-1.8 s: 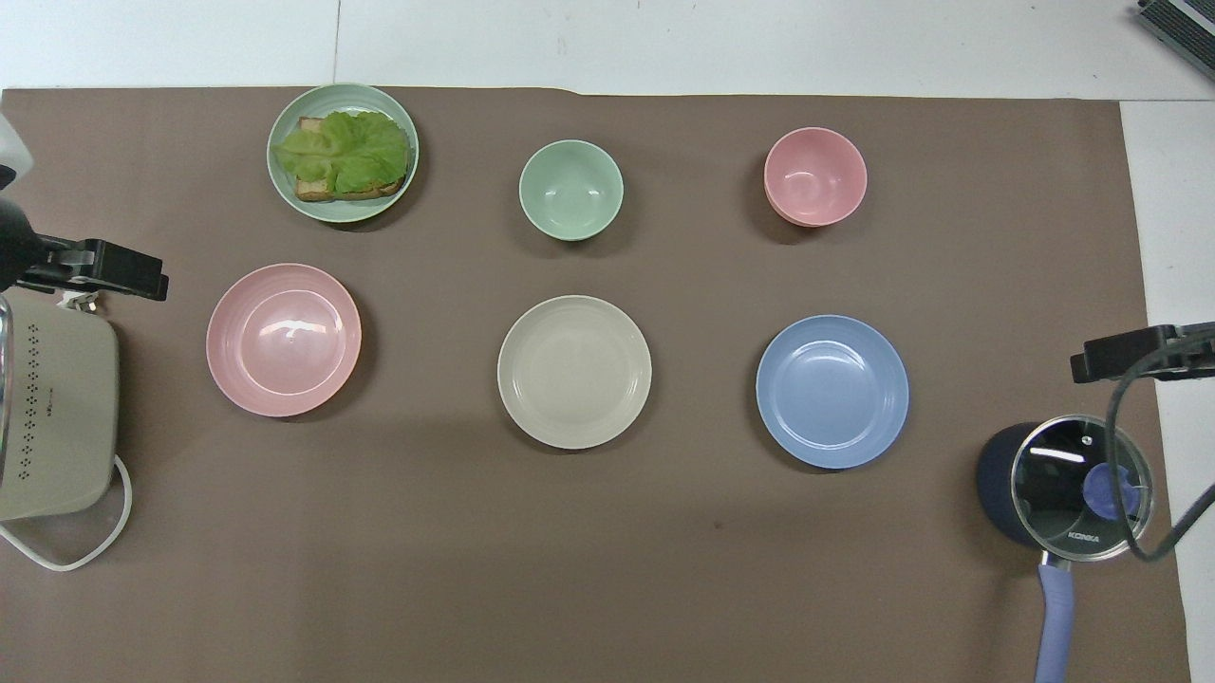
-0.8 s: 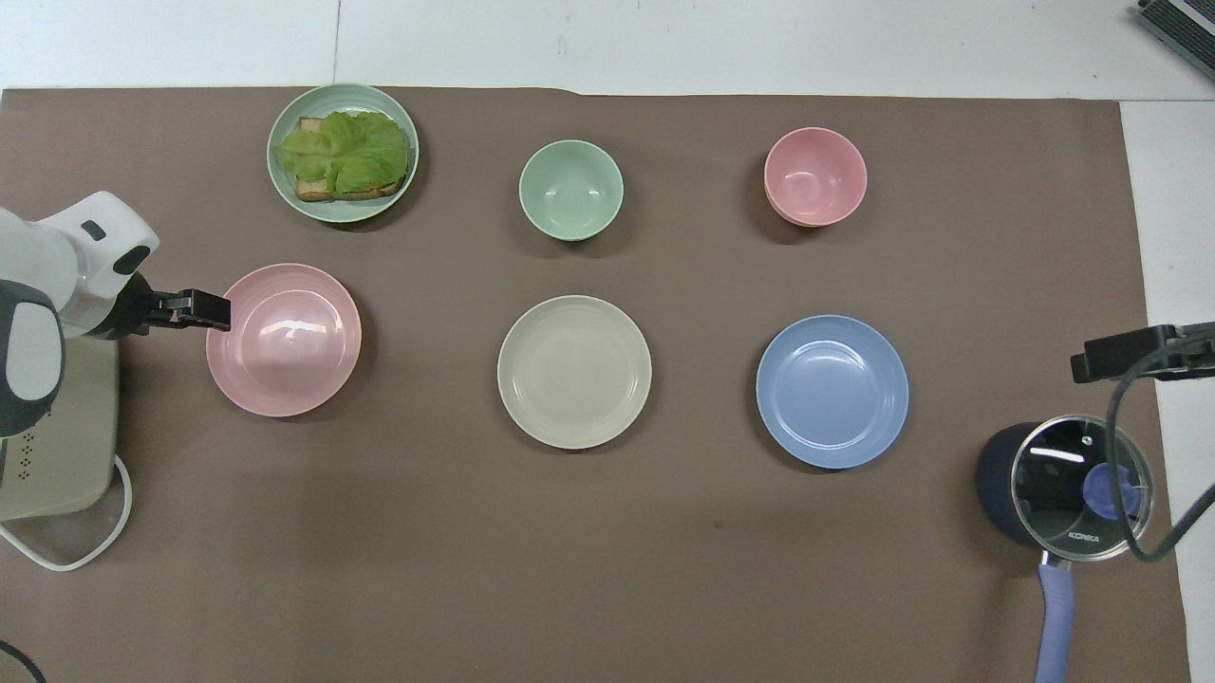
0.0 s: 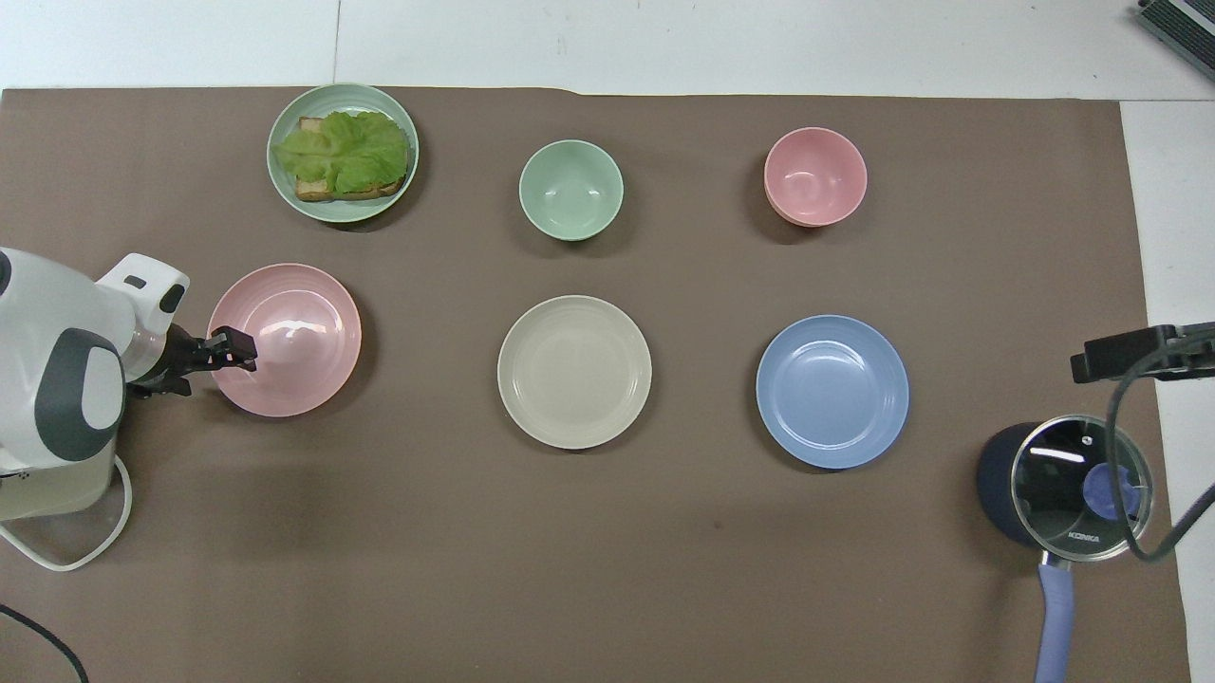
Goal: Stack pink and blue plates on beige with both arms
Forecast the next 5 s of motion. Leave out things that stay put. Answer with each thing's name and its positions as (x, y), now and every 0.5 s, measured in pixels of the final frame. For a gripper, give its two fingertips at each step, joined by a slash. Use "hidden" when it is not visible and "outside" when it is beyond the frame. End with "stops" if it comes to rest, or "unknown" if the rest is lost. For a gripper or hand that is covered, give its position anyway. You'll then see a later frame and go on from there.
pink plate: (283, 340) (302, 345) (332, 349) (438, 353) (577, 366) (583, 364) (571, 364) stops
robot's left gripper: (248, 362)/(188, 385) (232, 369)/(227, 371) (251, 361)/(248, 362) (368, 359)/(365, 360) (499, 375)/(496, 376) (505, 373)/(502, 373) (495, 363)/(478, 367) (480, 347)/(416, 362) (292, 313)/(210, 321) (160, 321)/(55, 322) (154, 324)/(47, 326)
robot's right gripper: (1189, 365)/(1082, 369) (1189, 365)/(1082, 369) (1190, 365)/(1082, 369) (1190, 365)/(1082, 369) (1190, 365)/(1082, 369) (1190, 365)/(1082, 369) (1190, 365)/(1082, 369) (1190, 365)/(1082, 369) outside/(1114, 367) (1205, 353)/(1098, 357) (1077, 344)/(991, 350)

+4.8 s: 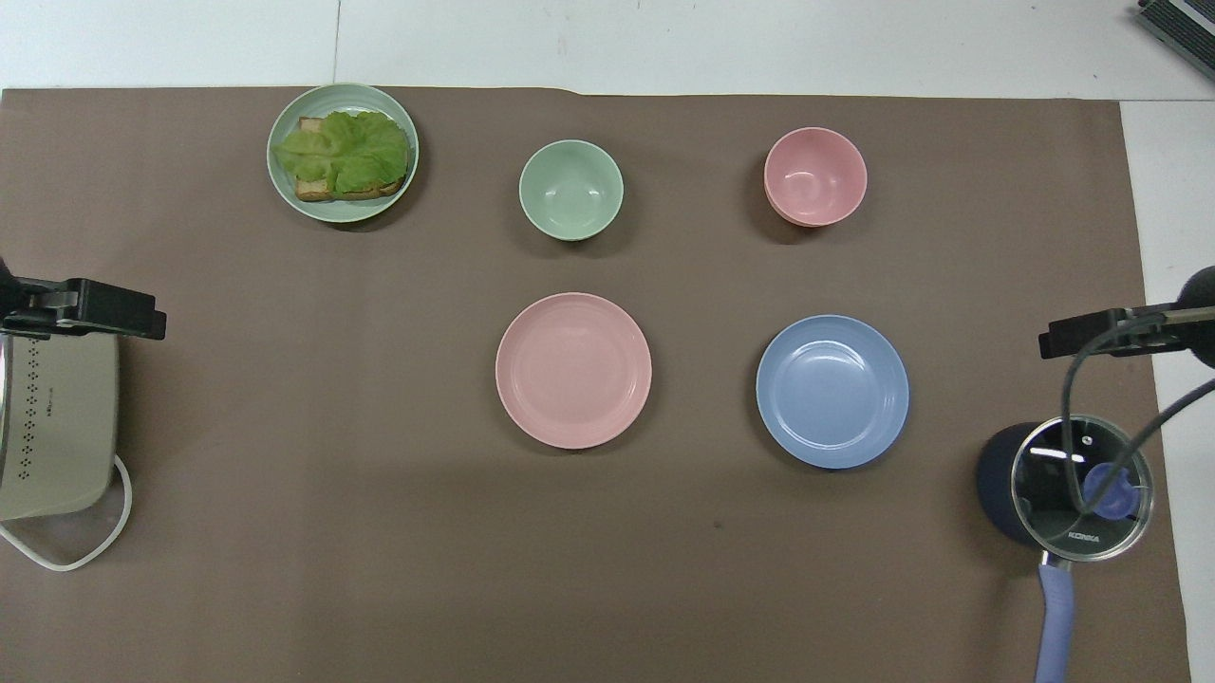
blue plate: (832, 391) (832, 391) (832, 391) (832, 391) (833, 395) (841, 390) (794, 360) (640, 360) (557, 369) (564, 366) (585, 359)
robot's right gripper: (1144, 341)/(1046, 346) (1038, 339)/(958, 345) (954, 360)/(886, 368) (941, 392)/(877, 400) (920, 403)/(888, 407) (920, 382)/(916, 382) (900, 340)/(896, 341) (719, 360)/(715, 360) (632, 376)/(629, 376) (640, 374)/(636, 374) (663, 362)/(660, 362)

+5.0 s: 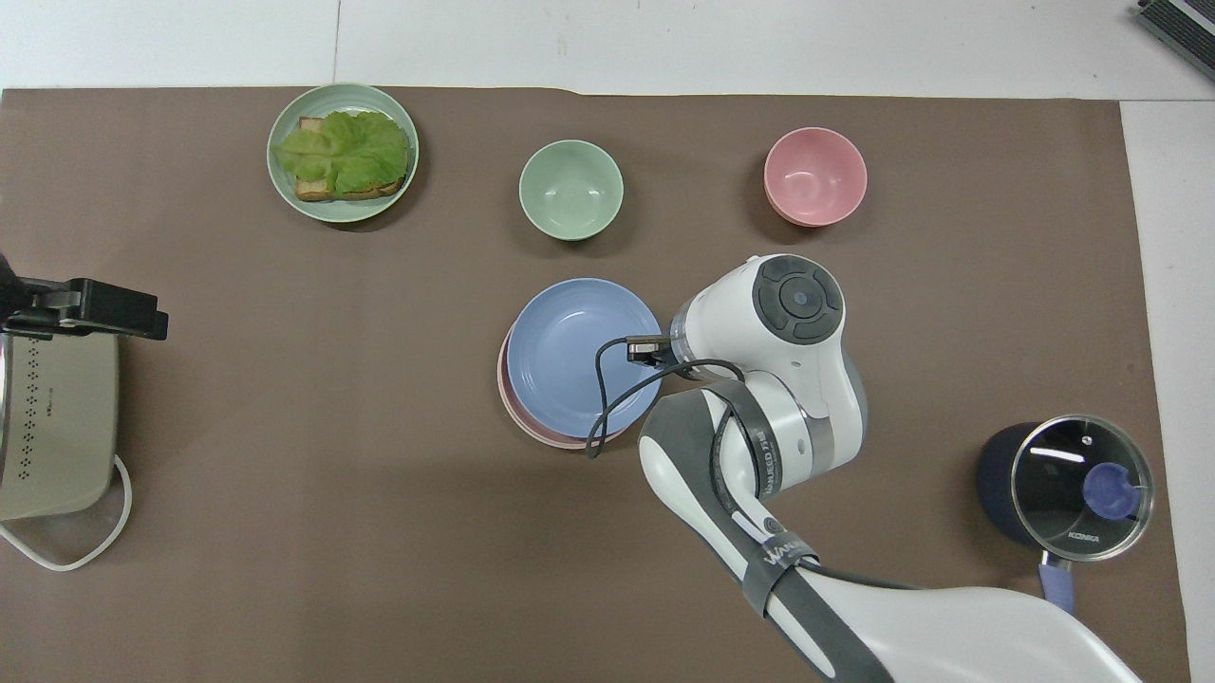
robot's right gripper: (663, 362)/(660, 362) (667, 367)/(639, 367) (782, 302)/(707, 299) (900, 353)/(814, 345) (1018, 367)/(934, 363) (1131, 328)/(1038, 326) outside/(1113, 319) outside/(1105, 342) (1199, 352)/(1085, 357) (1198, 354)/(1085, 359) (1198, 362)/(1085, 368)

